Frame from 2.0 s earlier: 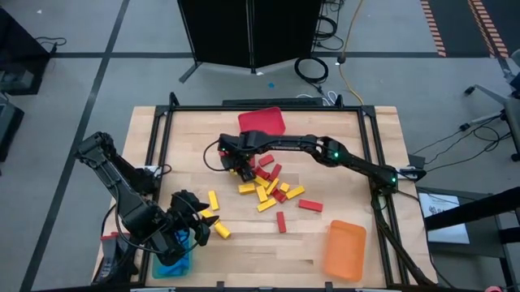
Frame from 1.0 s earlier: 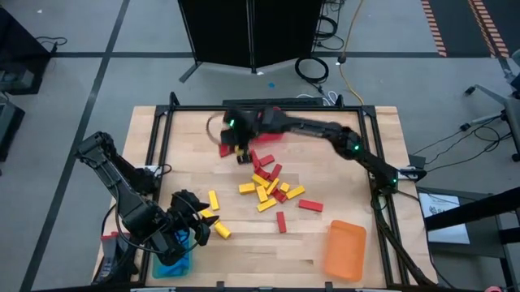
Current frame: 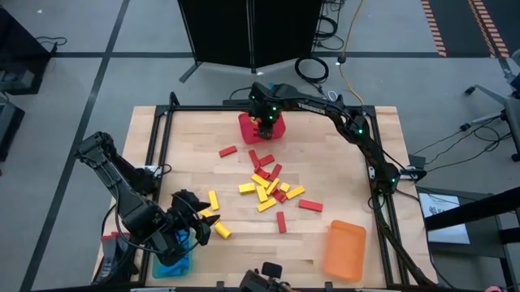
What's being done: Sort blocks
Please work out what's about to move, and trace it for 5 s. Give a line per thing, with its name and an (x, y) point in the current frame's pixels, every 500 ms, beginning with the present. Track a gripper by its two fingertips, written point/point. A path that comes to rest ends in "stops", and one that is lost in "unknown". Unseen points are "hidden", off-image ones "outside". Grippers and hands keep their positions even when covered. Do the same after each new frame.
red rectangular block: (255, 121) (259, 128) (260, 132) hidden hidden hidden hidden (262, 130) (262, 130) hidden hidden
red rectangular block: (228, 151) (228, 151) (228, 151) (228, 151) hidden hidden hidden hidden (236, 162) stops
robot's right gripper: (261, 129)/(262, 125) (260, 129)/(263, 119) (231, 128)/(231, 127) (225, 134)/(225, 134) (218, 141)/(218, 141) (219, 140)/(219, 140) (220, 149)/(220, 149) (229, 160)/(229, 160) (242, 157)/(242, 157) (253, 132)/(253, 132) (245, 144)/(245, 144)

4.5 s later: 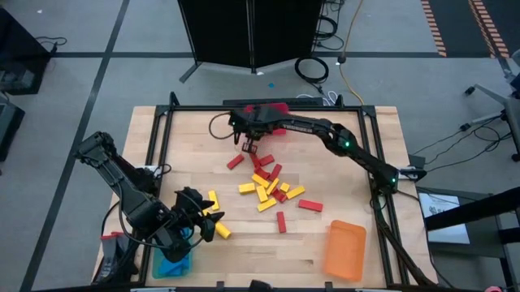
red rectangular block: (236, 162) (236, 162) (236, 162) (236, 162) hidden hidden hidden (245, 169) stops
red rectangular block: (275, 172) (275, 172) (275, 172) (278, 172) (286, 172) (292, 173) stops
red arch block: (262, 173) (262, 173) (262, 173) (265, 174) (274, 176) (281, 178) stops
robot's right gripper: (253, 132)/(253, 132) (245, 144)/(245, 144) (226, 145)/(226, 145) (235, 159)/(235, 159) (261, 173)/(261, 173) (258, 170)/(258, 170) (260, 150)/(261, 148) (255, 150)/(256, 147) (253, 158)/(258, 147) (256, 164)/(261, 152) (255, 162)/(260, 151)

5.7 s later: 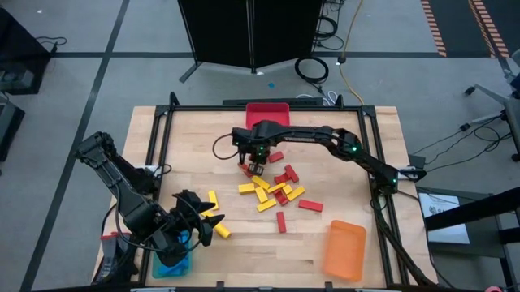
red rectangular block: (254, 159) (261, 122) hidden hidden hidden hidden hidden (271, 121) stops
short red block: (276, 157) (276, 157) (276, 157) (276, 157) (276, 157) (276, 157) (276, 157) (274, 157) (273, 136) (272, 114) (272, 106)
robot's right gripper: (260, 159)/(260, 157) (266, 121)/(267, 120) (277, 117)/(278, 116) (271, 120)/(276, 114) (271, 156)/(269, 148) (281, 166)/(279, 156) (276, 165)/(271, 152) (276, 161)/(275, 157) (264, 148)/(263, 143) (259, 98)/(261, 93) (274, 116)/(276, 112)

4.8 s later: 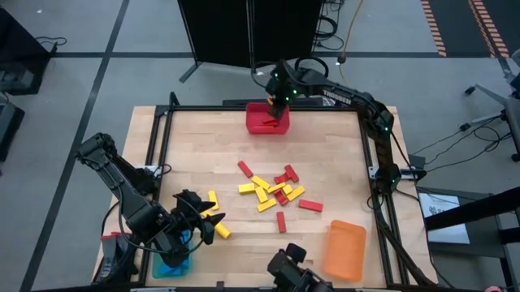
short red block: (271, 101) (270, 109) (266, 114) stops
red rectangular block: (292, 173) (292, 173) (292, 173) (292, 173) (292, 173) (292, 173) (292, 173) hidden (283, 155) (269, 120) (264, 114)
red arch block: (281, 178) (281, 178) (281, 178) (281, 178) (281, 178) (280, 178) (276, 177) (267, 174) stops
robot's right gripper: (271, 107)/(274, 103) (274, 119)/(276, 115) (268, 122)/(275, 111) (282, 179)/(278, 167) (291, 174)/(295, 161) (287, 177)/(294, 165) (284, 181)/(292, 171) (289, 177)/(291, 174) (286, 163)/(288, 161) (267, 104)/(270, 101) (269, 119)/(271, 117)

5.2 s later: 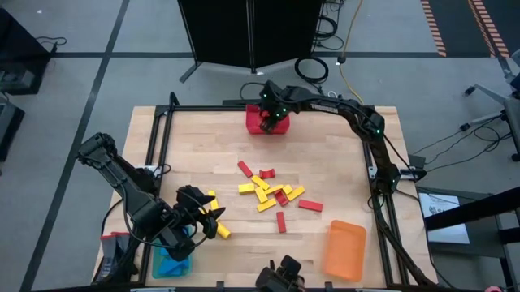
red arch block: (267, 174) (267, 174) (267, 174) (267, 174) (264, 167) (262, 144) (273, 112) (276, 109) (281, 114) stops
robot's right gripper: (266, 122)/(270, 116) (269, 140)/(271, 128) (270, 174)/(266, 161) (272, 179)/(270, 167) (271, 173)/(270, 168) (268, 153)/(267, 148) (280, 111)/(282, 106) (280, 116)/(282, 111) (276, 127)/(281, 116) (242, 142)/(248, 128) (240, 158)/(248, 146)

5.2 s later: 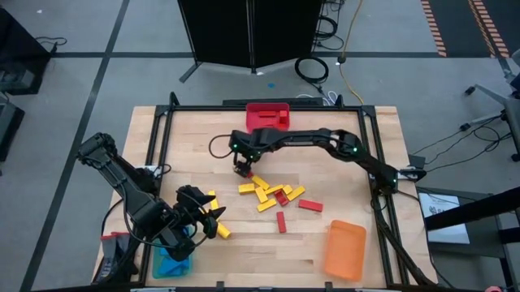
red rectangular block: (245, 169) (245, 166) (243, 161) (251, 126) (259, 112) (265, 117) (264, 121) stops
robot's right gripper: (241, 167)/(248, 156) (248, 172)/(253, 163) (250, 168)/(252, 164) (250, 121)/(252, 117) (272, 112)/(274, 109) (269, 119)/(276, 110) (288, 158)/(287, 147) (310, 188)/(313, 179) (309, 208)/(311, 198) (307, 211)/(309, 198) (308, 202)/(309, 197)

